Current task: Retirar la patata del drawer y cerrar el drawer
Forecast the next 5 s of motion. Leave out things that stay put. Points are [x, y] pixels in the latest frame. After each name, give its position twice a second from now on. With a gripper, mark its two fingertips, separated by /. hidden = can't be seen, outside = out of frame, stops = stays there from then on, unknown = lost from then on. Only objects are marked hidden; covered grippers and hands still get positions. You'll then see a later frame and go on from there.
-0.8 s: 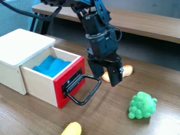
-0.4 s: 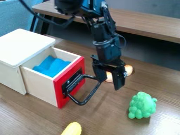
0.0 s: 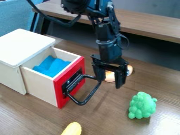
wooden drawer with red front and black handle: [52, 74] [52, 74] [52, 74] [50, 74] [44, 71] [37, 69] [32, 67] [26, 64] [25, 64] stops
black robot gripper: [101, 81]/[118, 88] [92, 80]/[110, 86] [83, 79]/[102, 84] [78, 78]/[96, 83] [68, 78]/[85, 84] [58, 78]/[75, 85] [50, 77]/[67, 85] [43, 73]/[60, 80] [45, 73]/[61, 82] [48, 72]/[64, 83] [69, 65]/[85, 76]

